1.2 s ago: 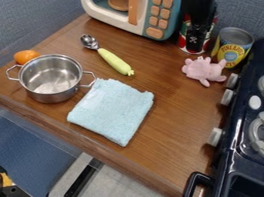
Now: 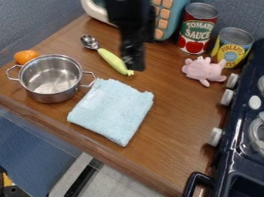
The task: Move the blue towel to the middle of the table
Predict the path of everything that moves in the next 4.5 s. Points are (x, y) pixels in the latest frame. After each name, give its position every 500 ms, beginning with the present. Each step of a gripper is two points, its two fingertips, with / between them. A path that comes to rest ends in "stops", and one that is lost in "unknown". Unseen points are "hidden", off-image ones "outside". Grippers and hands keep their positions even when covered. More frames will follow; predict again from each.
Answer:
light blue towel: (112, 110) (112, 110) (112, 110) (128, 115) (159, 127) (165, 113) (171, 98) (167, 88) (156, 82) (153, 83)
black robot gripper: (136, 70)/(148, 42) (114, 94)/(127, 67) (92, 119)/(105, 93) (108, 124)/(123, 100) (137, 134)/(155, 111) (143, 118)/(159, 95) (150, 101)/(162, 80) (146, 91)/(157, 71) (136, 85)/(146, 65) (137, 72)/(148, 50)

